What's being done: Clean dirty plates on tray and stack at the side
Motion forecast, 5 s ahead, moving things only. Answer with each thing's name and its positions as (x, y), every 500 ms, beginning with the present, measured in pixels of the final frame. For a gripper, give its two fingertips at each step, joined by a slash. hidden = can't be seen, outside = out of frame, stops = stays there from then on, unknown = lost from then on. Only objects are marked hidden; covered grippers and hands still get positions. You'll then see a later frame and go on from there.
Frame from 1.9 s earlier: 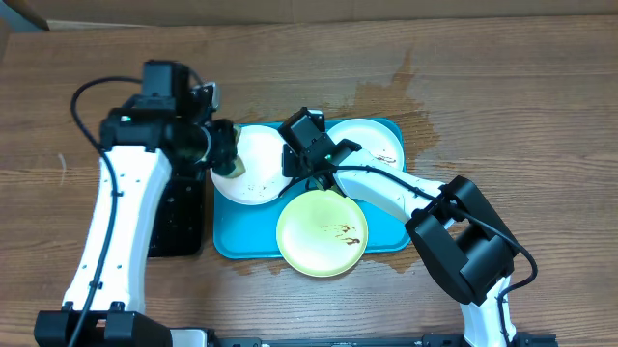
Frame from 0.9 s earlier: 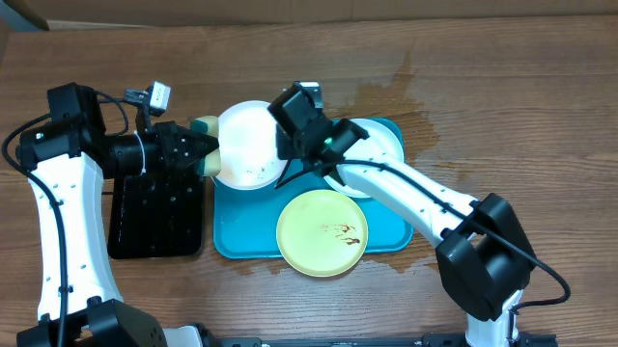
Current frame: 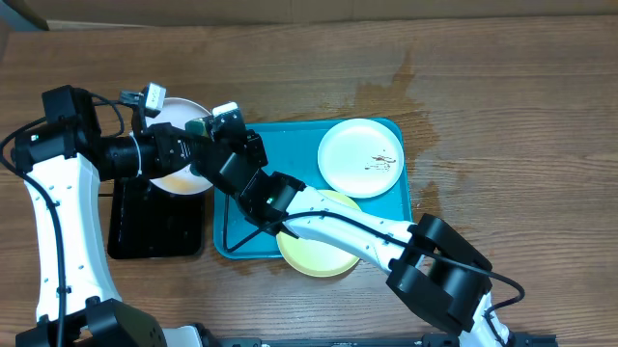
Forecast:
pale pink plate: (179, 146) (177, 129) (177, 126) (178, 123) (216, 135) (254, 147) (269, 154) (269, 158) stops
yellow-green sponge: (200, 146) (195, 147) (196, 148) (196, 149) (188, 153) (181, 156) (179, 161) (181, 168) (182, 173) stops
robot's left gripper: (212, 143)/(212, 143) (206, 140)/(206, 140) (204, 142)/(204, 141) (203, 142)/(204, 142) (211, 141)/(211, 141) (183, 148)/(183, 148) (187, 161)/(187, 161) stops
robot's right gripper: (225, 132)/(225, 132) (219, 110)/(219, 110) (214, 98)/(214, 98) (214, 104)/(214, 104) (228, 135)/(228, 135) (311, 128)/(311, 128) (299, 151)/(309, 153) (311, 121)/(340, 106) (283, 124)/(296, 110) (279, 138)/(289, 127) (287, 136)/(289, 133)

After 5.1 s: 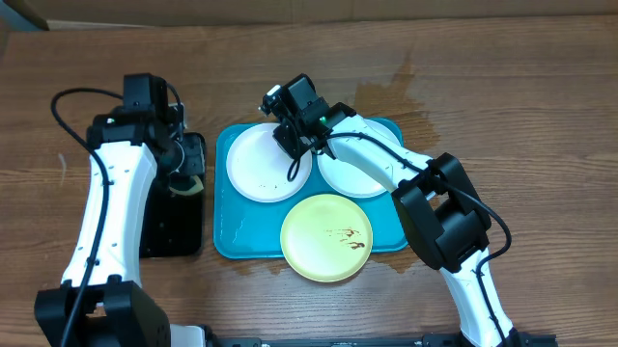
yellow-green sponge: (184, 176) (191, 185) (192, 187) (185, 181) (181, 183) (179, 191) (176, 199) stops
robot's left gripper: (188, 169)/(188, 169) (195, 179)/(195, 179) (195, 179)/(195, 179) (184, 173)/(186, 173) (180, 176)/(182, 176) (174, 183)/(180, 183) (143, 196)/(177, 190) (169, 210)/(179, 208) (154, 199)/(174, 196) (164, 192)/(179, 188) (148, 192)/(177, 185)
robot's right gripper: (283, 137)/(291, 129) (295, 136)/(298, 133) (297, 145)/(297, 145) (298, 160)/(302, 162) (294, 144)/(309, 144) (293, 153)/(301, 152) (294, 155)/(303, 154) stops

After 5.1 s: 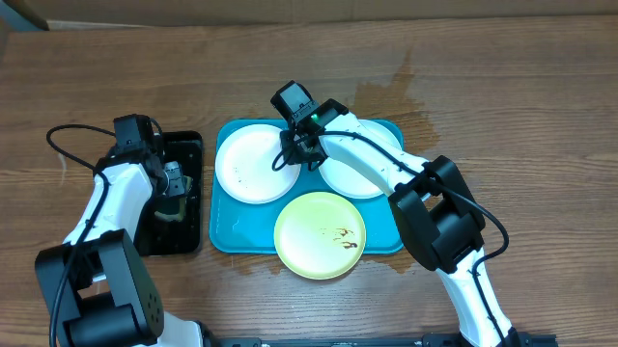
yellow-green sponge: (172, 200) (173, 200) (179, 202) (178, 201) (174, 198) (163, 188) (160, 170) (174, 155) (260, 154) (258, 168) (250, 172)
robot's left gripper: (148, 193)/(176, 187) (155, 202)/(181, 196) (168, 206)/(184, 202) (158, 205)/(182, 198) (168, 198)/(172, 197) (155, 185)/(156, 185) (150, 175)/(151, 175) (183, 135)/(184, 135) (261, 152)/(264, 152) (256, 166)/(277, 164) (241, 171)/(250, 171)

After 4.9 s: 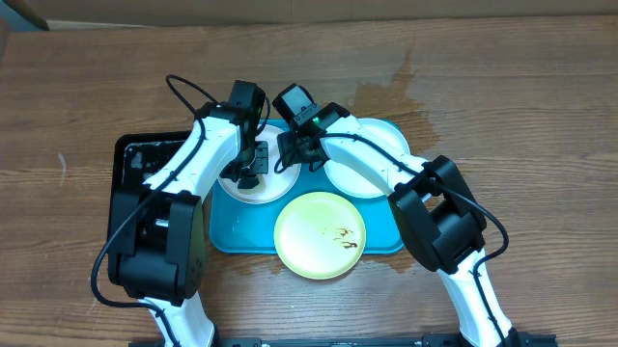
yellow-green sponge: (249, 173) (250, 172) (247, 175) (247, 169) (254, 153) (255, 155) (256, 157) (258, 160) (255, 161) (250, 147) (247, 134)
robot's left gripper: (243, 172)/(248, 172) (243, 166)/(268, 164) (251, 185)/(252, 185) (240, 174)/(241, 174) (249, 153)/(259, 153) (241, 152)/(270, 151) (246, 154)/(266, 154) (248, 160)/(268, 160) (258, 166)/(261, 165) (255, 143)/(256, 143) (249, 139)/(249, 139)
robot's right gripper: (288, 156)/(314, 151) (288, 156)/(314, 151) (288, 156)/(314, 151) (288, 156)/(314, 151) (286, 157)/(314, 151) (287, 157)/(315, 152) (287, 157)/(315, 151) (287, 157)/(315, 151) (285, 157)/(316, 151) (288, 158)/(314, 153) (293, 162)/(304, 161)

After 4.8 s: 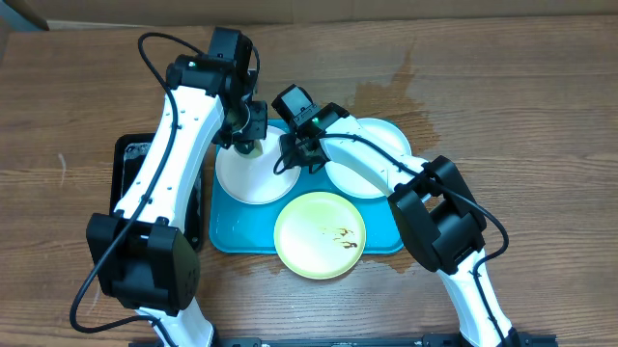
pale pink plate: (258, 164) (257, 165) (257, 166) (256, 163) (255, 158) (242, 157) (212, 165) (186, 165) (162, 161) (138, 157) (141, 156)
yellow-green sponge: (247, 138) (247, 126) (222, 110) (193, 99) (171, 92) (157, 88) stops
robot's left gripper: (249, 138)/(250, 138) (249, 131)/(249, 131) (229, 110)/(229, 110) (171, 101)/(171, 101) (164, 92)/(164, 92) (162, 93)/(162, 93) stops
robot's right gripper: (289, 159)/(308, 155) (299, 163)/(299, 163) (299, 164)/(299, 164) (299, 165)/(299, 165) (299, 161)/(299, 161) (291, 144)/(291, 144) (264, 150)/(264, 150) (222, 159)/(222, 159) (193, 124)/(193, 124) (171, 126)/(171, 126) (176, 136)/(176, 136)

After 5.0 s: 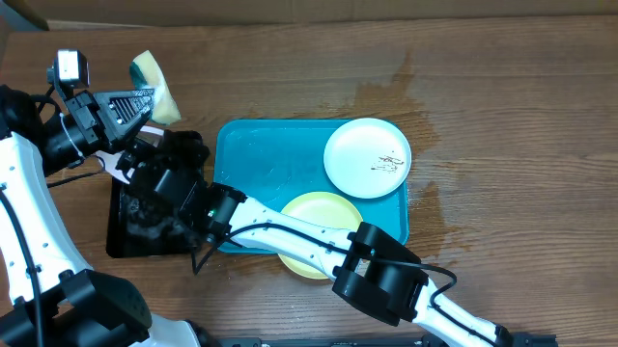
pale pink plate: (141, 156) (171, 154) (193, 151) (204, 161) (266, 122) (403, 122) (511, 129) (498, 156) (486, 161) stops
yellow-green sponge: (154, 88) (154, 88) (154, 88) (154, 88) (155, 90) (158, 94) (160, 98) (160, 99) (162, 102) (163, 112) (168, 115)
robot's left gripper: (158, 92)/(158, 92) (158, 92)/(158, 92) (159, 92)/(158, 92) (159, 93)/(158, 92) (160, 95)/(160, 94) (162, 98)/(162, 98) (164, 102)/(164, 102) (165, 104)/(165, 104) (165, 105)/(165, 105) (168, 118)/(168, 118) (172, 120)/(173, 120)
robot's right gripper: (176, 136)/(176, 136) (206, 136)/(206, 136) (235, 131)/(235, 131) (250, 142)/(250, 142) (318, 113)/(318, 113) (502, 101)/(502, 101) (558, 148)/(558, 148) (540, 176)/(540, 177) (515, 176)/(532, 184) (373, 162)/(389, 160) (279, 226)/(287, 205)

